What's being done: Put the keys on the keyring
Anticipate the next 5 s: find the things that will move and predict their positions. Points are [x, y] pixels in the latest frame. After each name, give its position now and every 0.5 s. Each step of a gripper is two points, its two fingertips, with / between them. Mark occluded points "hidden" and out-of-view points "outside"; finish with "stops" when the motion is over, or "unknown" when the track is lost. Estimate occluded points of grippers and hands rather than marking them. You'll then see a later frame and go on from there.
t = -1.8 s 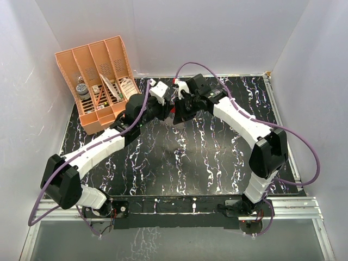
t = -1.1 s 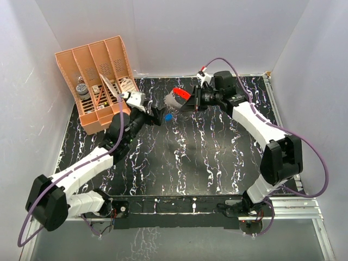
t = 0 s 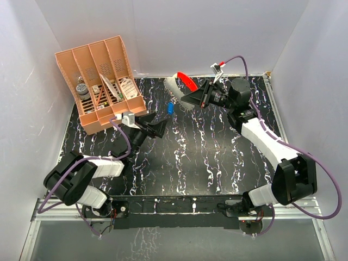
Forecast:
large metal keyring with red handle: [182, 91] [182, 92] [183, 96] [183, 97] [183, 98] [183, 99] [185, 106] [188, 117] [192, 128] [194, 132] [195, 134]
blue-headed key: [170, 108] [171, 109] [172, 109] [175, 113] [175, 114] [174, 114] [177, 121] [181, 132] [184, 139] [185, 142] [186, 143]
robot's left gripper: [156, 113]/[168, 117] [158, 105]/[171, 112] [163, 99]/[175, 108] [164, 99]/[175, 106] [163, 99]/[174, 107] [159, 103]/[171, 111] [158, 108]/[169, 116] [155, 115]/[166, 123] [152, 120]/[163, 129] [154, 123]/[164, 131] [161, 125]/[169, 135]
robot's right gripper: [181, 97]/[182, 97] [182, 99]/[182, 99] [183, 103]/[183, 103] [183, 105]/[183, 105] [183, 105]/[184, 105] [184, 106]/[184, 106] [186, 113]/[187, 112] [190, 126]/[190, 126] [193, 134]/[194, 133] [196, 138]/[196, 137] [196, 138]/[197, 137]

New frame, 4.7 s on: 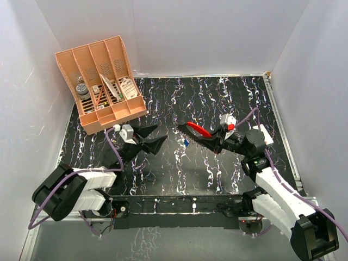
large metal keyring with red handle: [195, 134] [196, 134] [194, 126] [194, 124] stops
blue-headed key: [186, 142] [186, 144] [185, 136] [185, 134] [185, 133] [185, 132] [186, 133] [186, 133] [186, 133] [186, 133] hidden
robot's left gripper: [158, 125]/[167, 135] [163, 125]/[171, 136] [171, 126]/[179, 139] [177, 127]/[185, 138] [181, 127]/[186, 135] [182, 126]/[186, 132] [184, 126]/[186, 130] stops
robot's right gripper: [196, 138]/[196, 137] [196, 139]/[197, 138] [195, 132]/[195, 131] [195, 129]/[195, 129] stops

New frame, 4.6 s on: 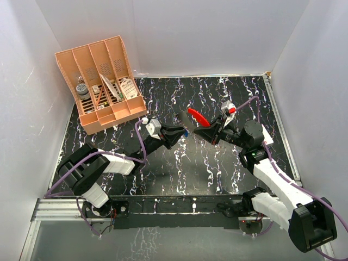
large metal keyring with red handle: [195, 122] [194, 122] [194, 122] [194, 122] [193, 121] [193, 116] [192, 115] [192, 113] [192, 111] [187, 109] [186, 110]
blue-headed key: [186, 133] hidden hidden hidden hidden hidden hidden [183, 130] [184, 127] [183, 126] hidden
robot's left gripper: [184, 127]/[186, 130] [186, 127]/[187, 129] [186, 127]/[187, 129] [186, 127]/[188, 130] [186, 129]/[187, 129] [182, 124]/[182, 124] [182, 122]/[183, 123] [183, 123]/[183, 123] [184, 119]/[185, 119] [182, 119]/[183, 120] [180, 119]/[181, 119]
robot's right gripper: [194, 129]/[194, 129] [194, 129]/[194, 129] [194, 129]/[194, 129] [194, 129]/[194, 129] [194, 129]/[194, 129] [193, 121]/[194, 121] [196, 121]/[196, 120] [195, 121]/[195, 121] [194, 119]/[194, 118] [189, 118]/[190, 118] [189, 119]/[189, 118]

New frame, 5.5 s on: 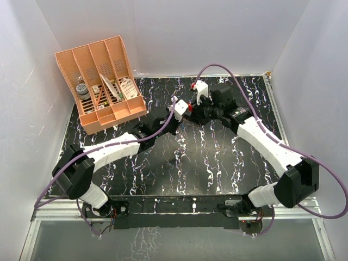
large metal keyring with red handle: [186, 111] [185, 111] [183, 109] [179, 105] [175, 98] [176, 96] [175, 95] [174, 95] [174, 94] [174, 96] [179, 94]
blue-headed key: hidden [181, 123] hidden [175, 116] [173, 112] hidden hidden [173, 110] [175, 114] hidden hidden
robot's left gripper: [181, 119]/[182, 120] [180, 120]/[181, 120] [179, 117]/[179, 118] [175, 112]/[176, 113] [172, 105]/[172, 105] [173, 103]/[174, 103] [175, 104]/[176, 104] [174, 103]/[175, 103] [176, 106]/[177, 107] [176, 101]/[177, 101] [170, 103]/[171, 103]
robot's right gripper: [188, 119]/[189, 118] [186, 119]/[187, 118] [182, 116]/[183, 116] [178, 113]/[179, 113] [176, 110]/[177, 110] [177, 109]/[177, 109] [177, 109]/[178, 109] [176, 108]/[177, 107] [176, 105]/[176, 105] [175, 108]/[176, 107] [180, 107]/[181, 107]

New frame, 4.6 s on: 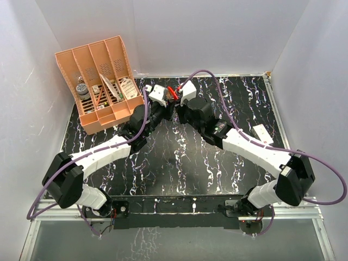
large metal keyring with red handle: [173, 97] [182, 94] [185, 97] [188, 101] [189, 102] [185, 105] [184, 107] [184, 107] [183, 105] [182, 101] [181, 101]
blue-headed key: hidden hidden hidden [159, 122] [163, 129] [165, 131] hidden hidden hidden hidden hidden
robot's left gripper: [175, 100]/[176, 100] [169, 104]/[170, 105] [160, 110]/[161, 110] [160, 113]/[160, 113] [165, 122]/[166, 123] [168, 125]/[168, 125] [168, 123]/[168, 124] [168, 123]/[168, 124] [170, 125]/[171, 125] [171, 123]/[172, 124] [176, 124]/[177, 124]
robot's right gripper: [176, 108]/[177, 108] [184, 105]/[184, 104] [188, 106]/[189, 106] [190, 109]/[191, 109] [190, 110]/[190, 110] [186, 114]/[186, 113] [185, 115]/[185, 114] [185, 115]/[185, 114] [183, 114]/[183, 113] [183, 109]/[183, 109] [180, 109]/[181, 109]

